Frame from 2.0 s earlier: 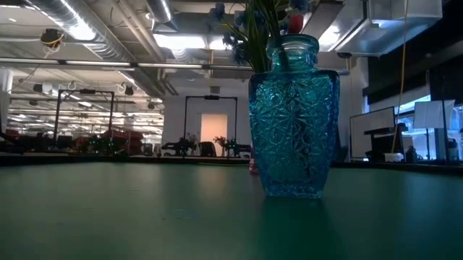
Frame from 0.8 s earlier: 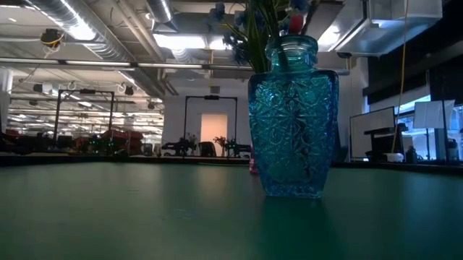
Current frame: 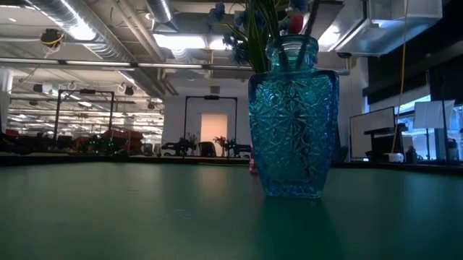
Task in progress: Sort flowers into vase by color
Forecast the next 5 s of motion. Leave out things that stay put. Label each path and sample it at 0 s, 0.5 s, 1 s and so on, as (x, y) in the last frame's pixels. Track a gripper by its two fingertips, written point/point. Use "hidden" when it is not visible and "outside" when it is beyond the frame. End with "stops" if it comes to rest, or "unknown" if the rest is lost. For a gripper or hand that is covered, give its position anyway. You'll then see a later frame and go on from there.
flower bunch with grassy leaves: (313, 13) (298, 6) (313, 12) (306, 19) (300, 26) (293, 32) (292, 32) stops

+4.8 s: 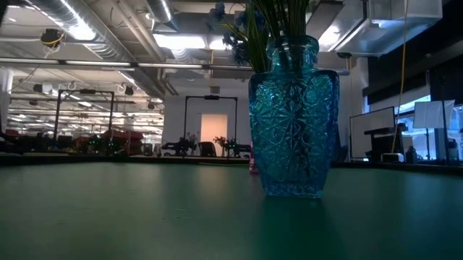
flower bunch with grassy leaves: (289, 32) (289, 32) (289, 32) (287, 39) (287, 42) (281, 43) stops
robot's right gripper: outside outside outside outside outside outside (432, 0)/(422, 16) (342, 138)/(346, 133) (323, 162)/(325, 156) (305, 145)/(312, 147) (292, 158)/(299, 159)

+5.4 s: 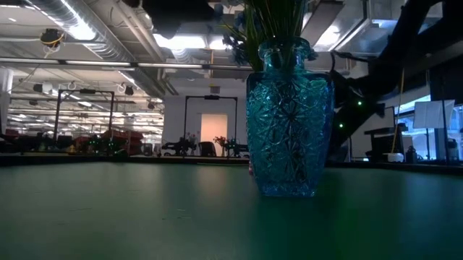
long-stemmed flower: (256, 162) (251, 156) (245, 125) (244, 125) (242, 122) (239, 112) (227, 91) (140, 28) hidden hidden hidden
robot's left gripper: (210, 12)/outside (181, 71)/(181, 69) (215, 117)/(214, 115) (224, 123)/(224, 124) (237, 126)/(238, 128) (234, 130)/(236, 132) (225, 133)/(225, 133) (160, 56)/(160, 56) outside outside outside
robot's right gripper: (299, 167)/(302, 166) (322, 144)/(322, 144) (306, 120)/(306, 120) (302, 123)/(302, 123) (294, 114)/(294, 114) (290, 107)/(290, 108) (287, 95)/(287, 98) (313, 29)/(311, 40) outside outside outside

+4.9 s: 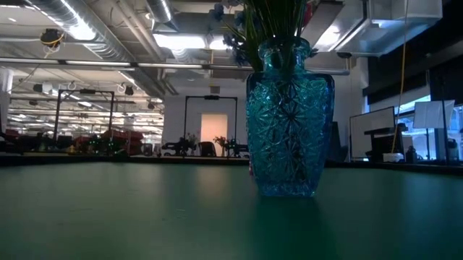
long-stemmed flower: hidden hidden hidden hidden hidden hidden (308, 15) (303, 18) (293, 24) (290, 29) (288, 33)

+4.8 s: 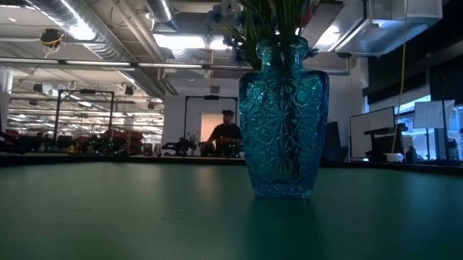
robot's left gripper: outside outside outside outside outside (159, 110)/(162, 105) (165, 81)/(165, 75) (139, 27)/(132, 18) (129, 40)/(123, 33) (113, 53)/(103, 47) (114, 66)/(106, 59)
robot's right gripper: outside outside outside outside outside (343, 143)/(343, 143) (314, 71)/(314, 72) (350, 69)/(349, 69) (357, 60)/(357, 60) (359, 83)/(358, 84) (359, 87)/(358, 88)

